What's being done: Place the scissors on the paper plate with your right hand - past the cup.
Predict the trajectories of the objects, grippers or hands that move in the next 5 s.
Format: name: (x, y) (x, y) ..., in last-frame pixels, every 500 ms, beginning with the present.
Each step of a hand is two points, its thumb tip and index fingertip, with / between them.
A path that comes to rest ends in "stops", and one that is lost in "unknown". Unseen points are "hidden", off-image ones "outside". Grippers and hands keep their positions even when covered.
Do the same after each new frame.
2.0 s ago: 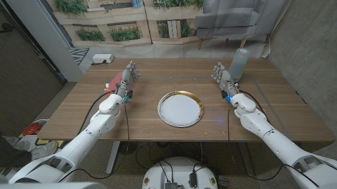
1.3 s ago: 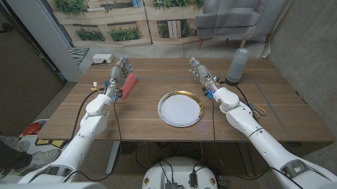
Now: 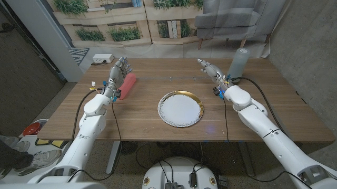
right robot hand: (200, 62)/(197, 59) (201, 62)/(202, 60) (203, 62)/(206, 60) (205, 63)/(210, 60) (208, 64)/(215, 60) (212, 65)/(219, 61) (216, 66)/(223, 61) (220, 68)/(228, 64) (223, 72)/(232, 65) (227, 75)/(236, 68) (230, 78)/(239, 71)

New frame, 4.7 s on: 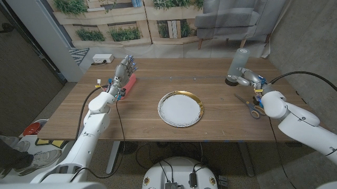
right robot hand: (228, 76)/(237, 69) (231, 79)/(240, 72) (234, 82)/(243, 75) (236, 85)/(244, 77) (238, 88)/(246, 80) (240, 91)/(248, 83) (243, 93)/(250, 86) (244, 96)/(251, 88) (245, 98)/(253, 91) (246, 100)/(253, 94) (245, 101)/(253, 96)

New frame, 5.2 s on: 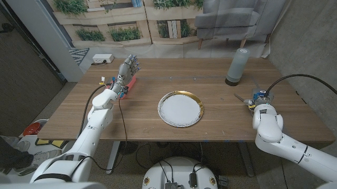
right robot hand: (244, 102)/(253, 97) (244, 102)/(253, 98) (244, 103)/(253, 99) (244, 105)/(253, 101) (245, 107)/(253, 102) (247, 108)/(254, 103) (249, 109)/(254, 104) stops

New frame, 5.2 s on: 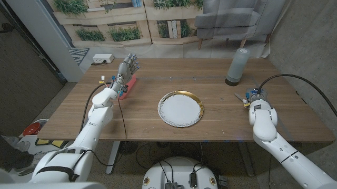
scissors with gray and yellow handles: (250, 104) (250, 102) (249, 99) (247, 95) (244, 91) (241, 88) (238, 85) (234, 82) (230, 79) (226, 77) (222, 76)
right robot hand: (250, 108)/(253, 102) (250, 105)/(253, 100) (248, 102)/(252, 97) (246, 98)/(250, 93) (244, 94)/(248, 89) (241, 91)/(245, 85) (237, 88)/(242, 82) (233, 85)/(238, 80) (229, 83)/(234, 77) (226, 80)/(230, 75) (221, 78)/(225, 73)

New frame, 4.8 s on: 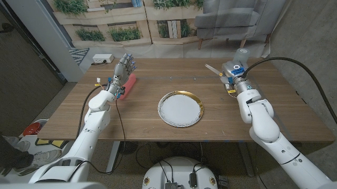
scissors with gray and yellow handles: (224, 76) (219, 75) (215, 73) (210, 73) (204, 73) (198, 75) (193, 77) (189, 81) (186, 86) (184, 89) (182, 93)
right robot hand: (223, 79)/(227, 74) (218, 78)/(223, 73) (214, 76)/(218, 71) (209, 76)/(214, 71) (203, 76)/(208, 71) (198, 77)/(202, 73) (192, 79)/(196, 75) (188, 83)/(192, 79) (185, 88)/(189, 83) (183, 91)/(186, 87) (181, 94)/(184, 90)

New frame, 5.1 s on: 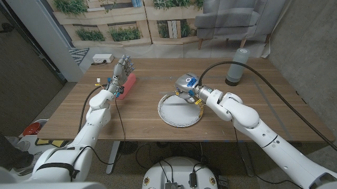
scissors with gray and yellow handles: (181, 93) (180, 96) (179, 99) (179, 102) (180, 104) (181, 106) (183, 108) (184, 108) (183, 108) stops
right robot hand: (180, 95)/(183, 91) (179, 98)/(182, 93) (179, 101)/(181, 97) (179, 104)/(180, 99) (179, 106)/(181, 101) (181, 108)/(182, 103) (182, 109)/(183, 104) (183, 110)/(183, 104) (183, 111)/(181, 104) (183, 110)/(177, 104) (183, 110)/(176, 103)

